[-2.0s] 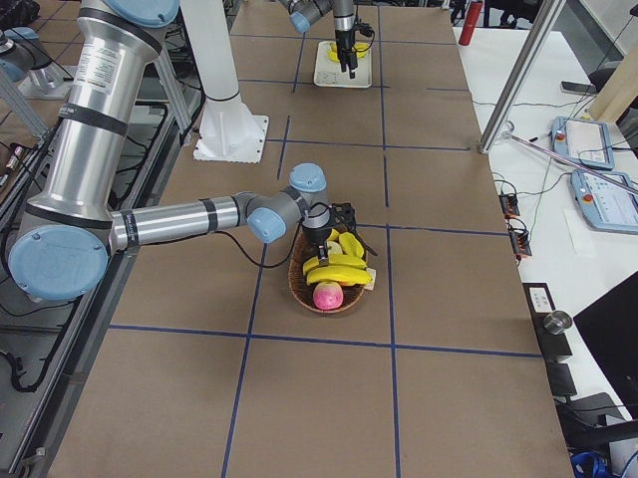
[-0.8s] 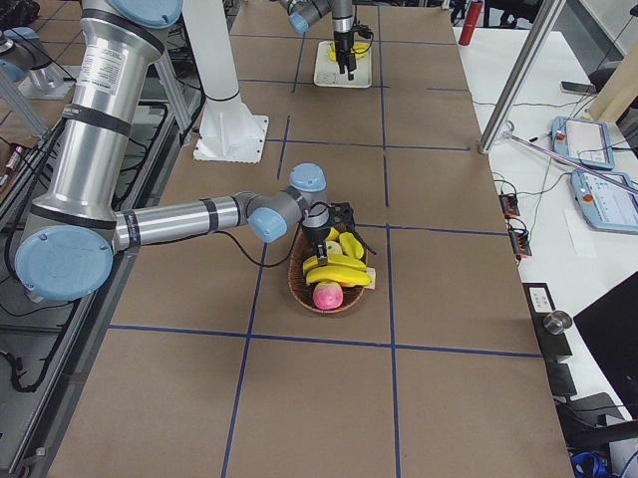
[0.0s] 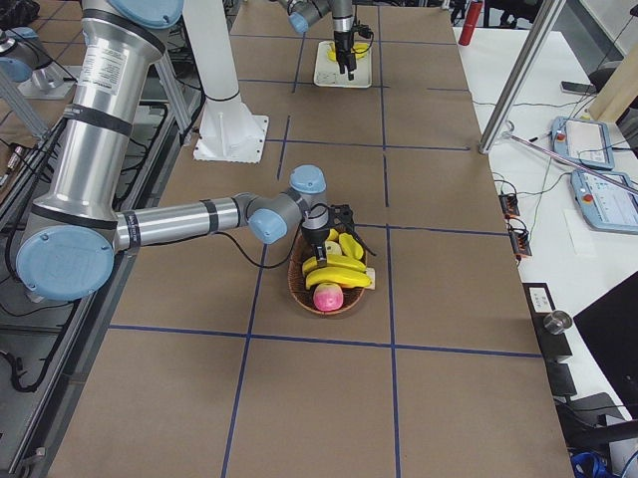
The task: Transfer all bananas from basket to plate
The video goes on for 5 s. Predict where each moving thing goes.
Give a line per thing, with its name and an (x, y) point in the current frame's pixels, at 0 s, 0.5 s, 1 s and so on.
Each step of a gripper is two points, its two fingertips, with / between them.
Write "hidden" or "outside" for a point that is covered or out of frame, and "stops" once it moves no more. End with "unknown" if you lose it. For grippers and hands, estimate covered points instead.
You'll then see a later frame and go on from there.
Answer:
yellow banana: (334, 262) (335, 248) (336, 234) (342, 205) (353, 156) (349, 121) (340, 102) (330, 91) stops
robot's left gripper: (343, 74)/(351, 80) (343, 75)/(350, 81) (343, 75)/(350, 81) (341, 76)/(349, 82) (343, 76)/(352, 80) (342, 74)/(350, 71) (341, 76)/(350, 70) (336, 86)/(345, 80) (328, 93)/(336, 88) (327, 94)/(334, 90) (329, 97)/(332, 95)
robot's right gripper: (319, 253)/(322, 267) (319, 254)/(321, 264) (320, 240)/(322, 250) (326, 201)/(329, 212) (340, 150)/(342, 161) (333, 110)/(334, 121) (317, 95)/(319, 106) (309, 84)/(311, 95) stops

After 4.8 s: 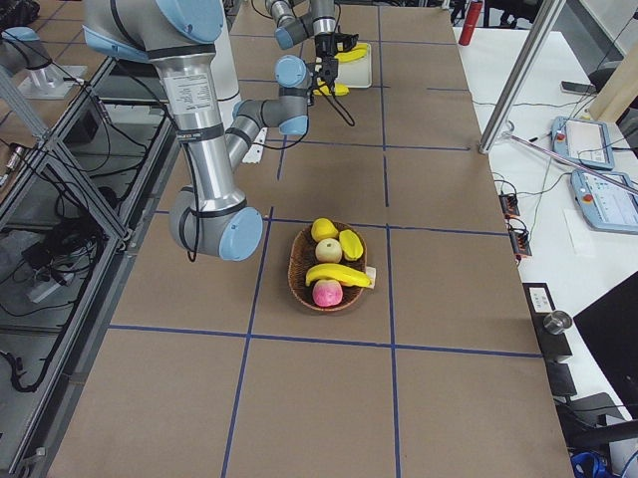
yellow banana: (330, 90) (334, 91) (338, 92) (341, 86) (342, 72) (344, 58) (343, 60) stops
robot's left gripper: (329, 96)/(333, 93) (330, 98)/(333, 96) (336, 101)/(339, 100) (351, 91)/(353, 93) (354, 72)/(357, 75) (353, 58)/(355, 62) (352, 57)/(354, 62) (351, 53)/(357, 63) (351, 54)/(356, 63) stops
robot's right gripper: (309, 83)/(312, 93) (308, 75)/(312, 98) (309, 73)/(313, 99) (313, 77)/(316, 104) (317, 85)/(320, 111) (317, 89)/(320, 115) (318, 93)/(320, 119) (322, 108)/(323, 134) (329, 156)/(329, 183) (330, 206)/(331, 232) (330, 244)/(327, 268)

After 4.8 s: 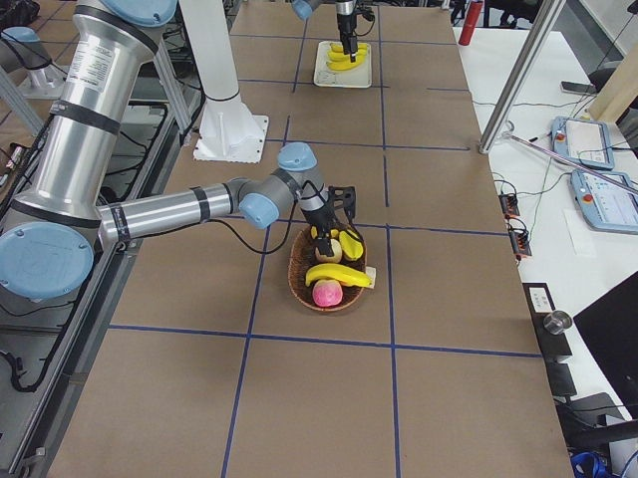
yellow banana: (338, 275) (338, 275) (338, 275) (338, 275) (338, 275) (338, 275) (338, 275) (338, 275) (341, 259) (349, 219) (357, 179)
robot's right gripper: (332, 228)/(331, 253) (325, 256)/(321, 279) (321, 256)/(319, 278) (322, 257)/(320, 278) (322, 260)/(320, 277) (323, 260)/(321, 277) (324, 259)/(322, 276) (323, 263)/(321, 279) (322, 264)/(321, 276) (325, 240)/(323, 250) (338, 176)/(338, 187)

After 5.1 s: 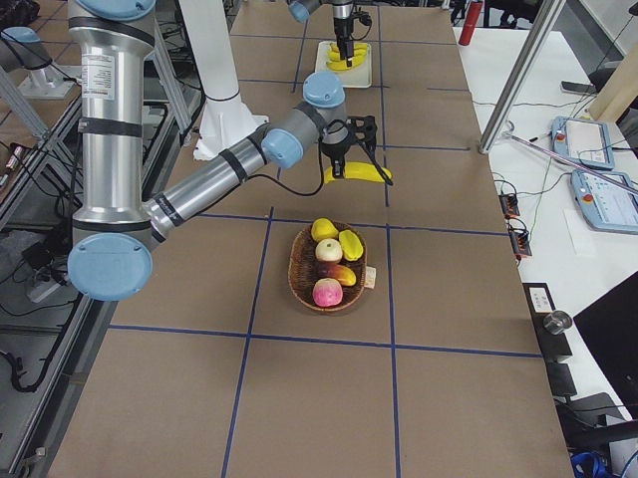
yellow banana: (358, 172) (350, 128) (342, 95) (334, 90) (327, 86) (328, 84) (332, 84) (337, 83) (338, 79) (337, 74) (337, 69)
robot's left gripper: (343, 61)/(349, 67) (341, 75)/(348, 77) (341, 77)/(349, 74) (335, 83)/(344, 78) (326, 88)/(334, 83) (323, 89)/(330, 84) (324, 90)/(327, 88) (333, 90)/(336, 89) (349, 78)/(351, 81) (344, 71)/(346, 74) (342, 71)/(344, 75)
robot's right gripper: (341, 166)/(341, 177) (342, 108)/(342, 119) (317, 85)/(318, 96) (305, 79)/(306, 89) (305, 78)/(305, 89) (305, 78)/(306, 88) (305, 72)/(306, 92) (308, 67)/(309, 93) (328, 84)/(327, 110) (353, 134)/(354, 159) (368, 188)/(375, 213)

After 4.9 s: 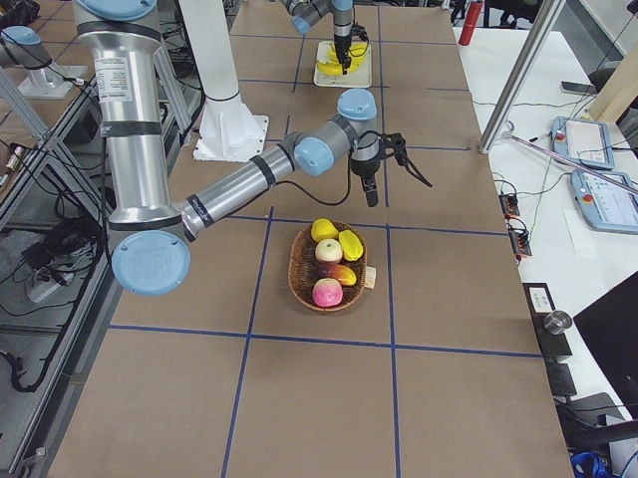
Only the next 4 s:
robot's left gripper: (342, 70)/(344, 74) (343, 71)/(346, 76) (351, 53)/(358, 62) (367, 17)/(369, 28) outside outside stops
robot's right gripper: (367, 182)/(373, 206) (378, 229)/(387, 258) (375, 260)/(382, 291) (365, 279)/(369, 313) (354, 293)/(355, 329) (338, 307)/(340, 344) (334, 313)/(336, 350) (336, 316)/(335, 355) (339, 306)/(336, 344)

